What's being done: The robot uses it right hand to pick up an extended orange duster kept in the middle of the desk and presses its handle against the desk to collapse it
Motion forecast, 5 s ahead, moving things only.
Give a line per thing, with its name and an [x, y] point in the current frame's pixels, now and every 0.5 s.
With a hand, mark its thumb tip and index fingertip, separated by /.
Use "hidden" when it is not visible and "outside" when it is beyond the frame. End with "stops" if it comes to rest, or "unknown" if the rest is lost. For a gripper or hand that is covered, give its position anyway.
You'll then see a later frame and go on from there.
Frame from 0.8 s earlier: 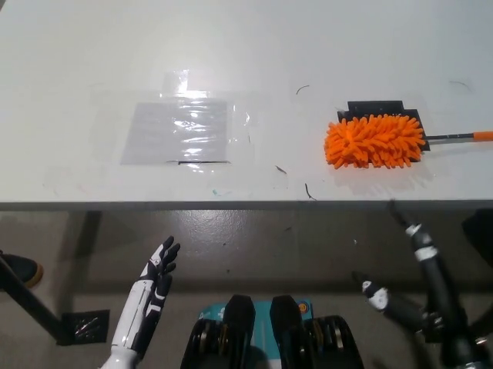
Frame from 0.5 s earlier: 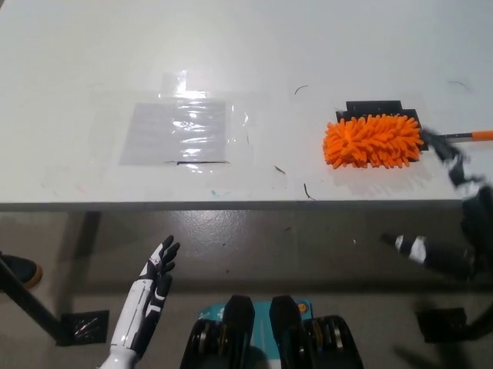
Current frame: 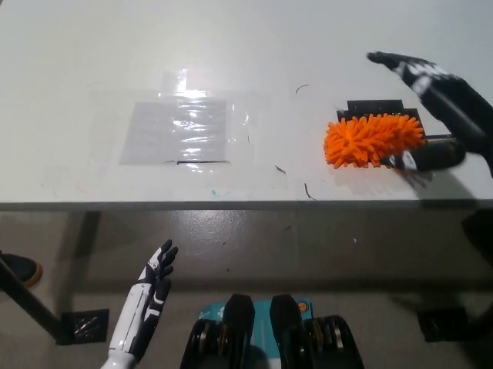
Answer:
orange duster: [401, 141] [401, 141] [401, 141] [401, 141] [399, 144] [393, 138] [397, 125] [412, 38] hidden hidden [388, 23]
left robot hand: [167, 279]/[170, 240] [168, 294]/[169, 256] [180, 291]/[172, 248] [184, 289]/[173, 244] [183, 288]/[173, 244] [180, 286]/[169, 241] [169, 279]/[166, 237] [167, 280]/[164, 237] [162, 282]/[161, 239] [164, 291]/[159, 251] [165, 301]/[162, 258]
right robot hand: [381, 161]/[367, 56] [373, 154]/[344, 76] [381, 155]/[360, 91] [374, 171]/[348, 112] [360, 166]/[344, 114] [350, 141]/[347, 97] [360, 127]/[351, 79] [364, 34]/[368, 0] outside outside outside

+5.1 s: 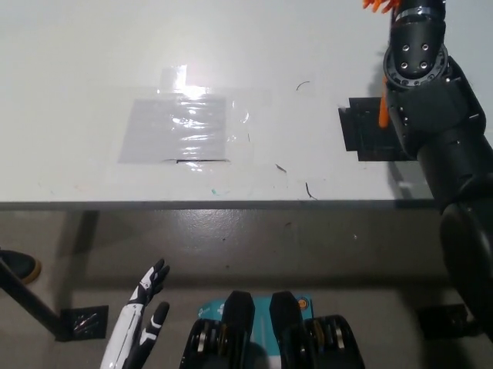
orange duster: [388, 23] [394, 21] [395, 35] [368, 64] [345, 85] [383, 57] [383, 13] [369, 55] [353, 95] [341, 98] [341, 98]
left robot hand: [166, 303]/[163, 260] [167, 295]/[164, 251] [167, 289]/[166, 245] [167, 288]/[165, 243] [165, 286]/[162, 240] [162, 285]/[160, 240] [161, 286]/[159, 240] [159, 286]/[158, 241] [159, 286]/[158, 241] [159, 285]/[158, 242] [162, 279]/[161, 239]
right robot hand: outside outside [389, 0]/[420, 0] [348, 34]/[390, 10] [323, 67]/[364, 37] [358, 37]/[401, 11] [342, 11]/[361, 1] [333, 61]/[333, 22] [330, 93]/[322, 28] [327, 49]/[330, 7] [345, 67]/[362, 26]

